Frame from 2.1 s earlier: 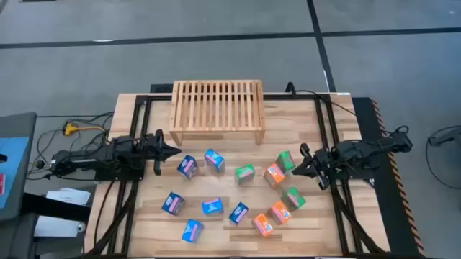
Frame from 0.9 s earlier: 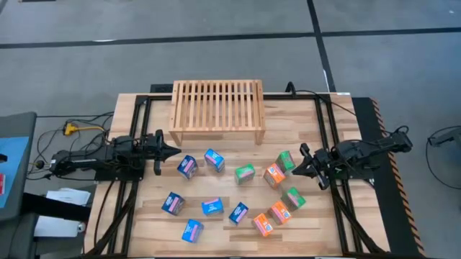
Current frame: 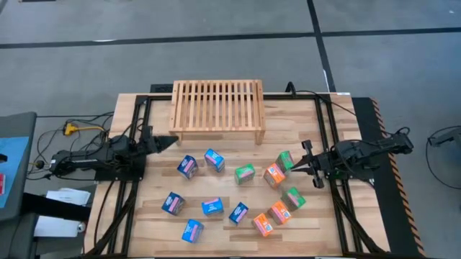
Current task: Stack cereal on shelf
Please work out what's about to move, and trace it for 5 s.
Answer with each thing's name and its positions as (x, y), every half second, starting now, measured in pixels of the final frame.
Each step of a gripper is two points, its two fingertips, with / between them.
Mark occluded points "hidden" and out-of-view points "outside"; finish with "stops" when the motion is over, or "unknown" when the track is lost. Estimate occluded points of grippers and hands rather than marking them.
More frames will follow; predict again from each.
robot's left gripper: (178, 137)/(178, 137) (174, 129)/(174, 129) (175, 130)/(175, 130) (168, 121)/(165, 122) (163, 118)/(156, 120) (163, 119)/(155, 123) (170, 123)/(167, 130) (170, 118)/(168, 127) stops
robot's right gripper: (291, 171)/(291, 169) (291, 171)/(291, 169) (297, 162)/(295, 160) (306, 145)/(304, 141) (300, 156)/(300, 150) (297, 173)/(299, 169) (286, 168)/(292, 162) (289, 161)/(298, 155) (281, 154)/(289, 151) (278, 144)/(285, 142) (289, 154)/(296, 146)

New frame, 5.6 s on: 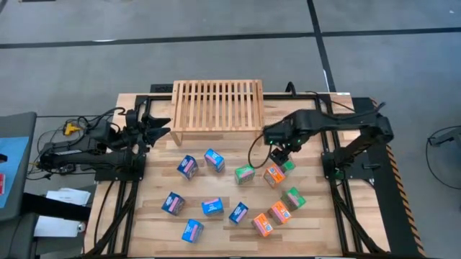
green cereal box: (285, 163) (285, 163) (285, 163) (285, 163) (285, 163) (285, 163) (285, 161) (280, 152) (268, 132) (257, 114) (247, 110)
robot's right gripper: (284, 156)/(298, 144) (288, 157)/(303, 148) (281, 161)/(296, 152) (279, 164)/(292, 157) (281, 165)/(292, 159) (283, 165)/(293, 159) (284, 164)/(291, 160) (284, 155)/(289, 151) (272, 130)/(277, 126) (264, 110)/(268, 106) (248, 104)/(251, 99)

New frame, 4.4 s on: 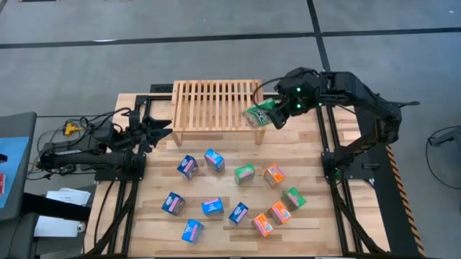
green cereal box: (259, 114) (249, 110) (239, 107) (236, 107) stops
robot's left gripper: (172, 122)/(172, 130) (172, 124)/(172, 131) (172, 122)/(173, 130) (172, 122)/(173, 130) (172, 122)/(173, 130) (172, 122)/(173, 130) (184, 122)/(184, 133) (177, 111)/(177, 122) (181, 111)/(181, 122) (182, 110)/(182, 122) (191, 106)/(192, 115)
robot's right gripper: (266, 113)/(270, 109) (250, 104)/(253, 99) (243, 107)/(246, 101) (241, 111)/(243, 102) (236, 107)/(240, 96) (232, 105)/(237, 92) (243, 102)/(251, 91) (247, 113)/(255, 102) (241, 119)/(249, 109) (239, 118)/(248, 109) (255, 113)/(264, 103)

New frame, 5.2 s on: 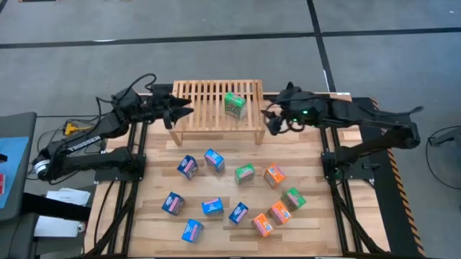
robot's left gripper: (191, 100)/(192, 108) (185, 87)/(187, 93) (183, 84)/(186, 89) (184, 85)/(186, 92) (189, 89)/(190, 96) (186, 85)/(188, 92) (186, 86)/(188, 93) (186, 85)/(188, 93) (186, 86)/(188, 94) (187, 88)/(189, 96) (193, 91)/(194, 99)
robot's right gripper: (262, 110)/(271, 100) (277, 109)/(285, 97) (272, 113)/(279, 101) (276, 111)/(285, 101) (259, 117)/(267, 107) (257, 116)/(266, 104) (247, 120)/(258, 107) (238, 117)/(248, 103) (232, 112)/(241, 100) (233, 111)/(240, 102) (233, 111)/(238, 104)

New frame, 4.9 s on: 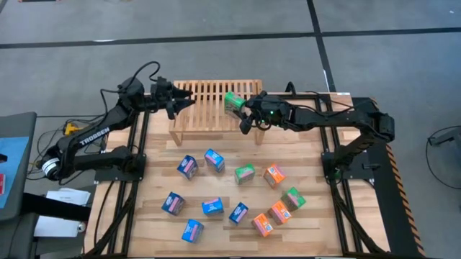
green cereal box: (234, 105) (227, 96) (220, 86) (200, 77) (193, 76) (190, 79) (190, 82) stops
robot's left gripper: (193, 92)/(194, 100) (192, 91)/(193, 98) (192, 94)/(191, 101) (175, 81)/(176, 89) (175, 81)/(176, 89) (175, 82)/(176, 90) (175, 82)/(176, 90) (175, 82)/(176, 90) stops
robot's right gripper: (233, 111)/(239, 103) (232, 108)/(237, 101) (222, 91)/(225, 83) (201, 80)/(202, 72) (192, 82)/(193, 74) (193, 86)/(194, 78) (192, 85)/(194, 78) (193, 87)/(194, 79) (193, 88)/(194, 79) (198, 90)/(200, 79) (224, 97)/(226, 86)

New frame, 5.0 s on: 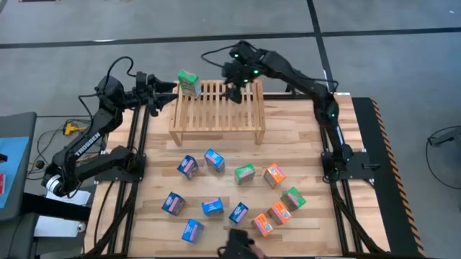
robot's left gripper: (176, 84)/(177, 93) (178, 90)/(182, 102) (190, 97)/(194, 108) (195, 95)/(197, 99) (198, 93)/(200, 95) (197, 89)/(199, 92) (195, 93)/(195, 93) (192, 89)/(192, 89) (198, 91)/(198, 91) (199, 89)/(199, 89) (202, 92)/(202, 92)
robot's right gripper: (224, 97)/(226, 86) (242, 124)/(244, 112) (248, 128)/(251, 114) (250, 133)/(254, 120) (250, 134)/(253, 121) (250, 136)/(253, 122) (250, 139)/(253, 125) (250, 138)/(253, 124) (250, 138)/(253, 124) (249, 140)/(252, 125) (249, 142)/(253, 128)

